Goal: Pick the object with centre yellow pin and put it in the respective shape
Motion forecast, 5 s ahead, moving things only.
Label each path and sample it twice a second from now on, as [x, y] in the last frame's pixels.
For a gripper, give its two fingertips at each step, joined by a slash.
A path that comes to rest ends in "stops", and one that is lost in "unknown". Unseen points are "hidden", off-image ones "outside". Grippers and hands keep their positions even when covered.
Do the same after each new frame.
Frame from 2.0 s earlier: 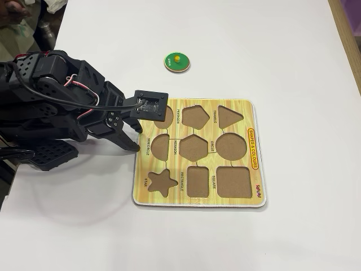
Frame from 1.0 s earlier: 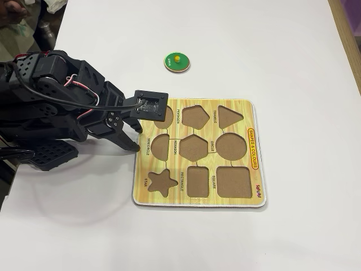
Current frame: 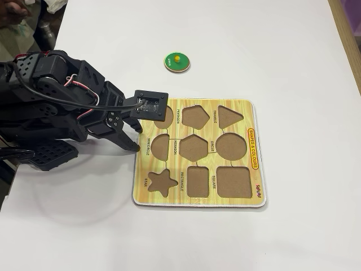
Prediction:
gripper: [141, 135]/[138, 150] [141, 135]/[138, 150] [133, 127]/[130, 142] [153, 91]/[156, 105] [151, 60]/[157, 72] [167, 49]/[175, 59] [173, 37]/[182, 46] [169, 48]/[178, 56] [176, 55]/[184, 63] [177, 61]/[185, 70] [172, 57]/[180, 65]

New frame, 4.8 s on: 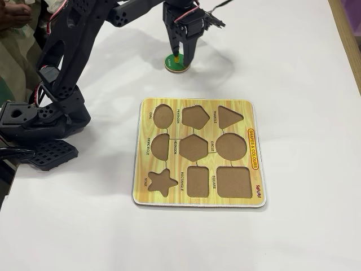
gripper: [174, 59]/[183, 67] [171, 57]/[180, 65] [171, 64]/[180, 71] [175, 63]/[180, 67] [177, 62]/[177, 62] [178, 62]/[181, 66] [171, 66]/[177, 73] [168, 69]/[175, 76] [166, 72]/[172, 78] [166, 71]/[169, 75] [166, 71]/[168, 73]

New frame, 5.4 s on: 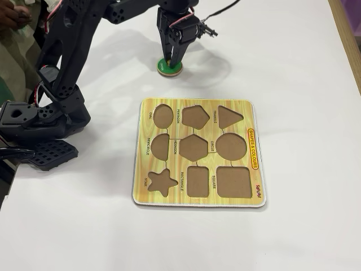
green circle piece with yellow pin: [170, 66] [185, 60] [206, 67] [218, 89] [231, 102] [247, 107] [245, 118] [243, 122] [242, 129] [243, 141] [237, 142]
gripper: [168, 65]/[170, 67] [179, 52]/[181, 54] [207, 64]/[208, 67] [218, 88]/[218, 91] [231, 100]/[231, 103] [250, 102]/[250, 105] [240, 115]/[240, 118] [242, 117]/[242, 121] [241, 132]/[241, 136] [242, 144]/[241, 147] [236, 130]/[236, 134]

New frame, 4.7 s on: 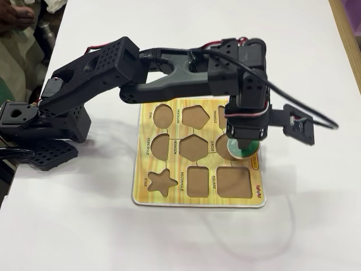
green circle piece with yellow pin: [243, 146] [233, 140] [228, 143] [228, 149] [230, 145] [235, 142] [232, 145] stops
gripper: [242, 140]/[241, 143] [234, 129]/[234, 133] [226, 137]/[226, 140] [226, 146]/[226, 150] [226, 140]/[226, 144] [234, 137]/[234, 140] [231, 139]/[231, 142] [229, 141]/[229, 145] [231, 142]/[231, 145] [232, 142]/[232, 149] [243, 134]/[242, 151]

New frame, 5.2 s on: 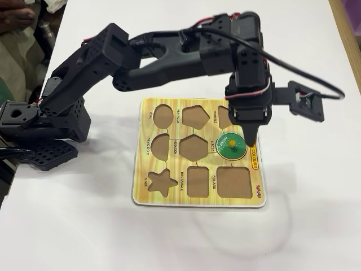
gripper: [250, 126]/[250, 144] [234, 116]/[233, 134] [197, 110]/[195, 128] [162, 99]/[158, 117] [133, 89]/[128, 108] [119, 82]/[114, 102] [145, 96]/[141, 115] [164, 120]/[162, 138] [142, 134]/[139, 150] stops

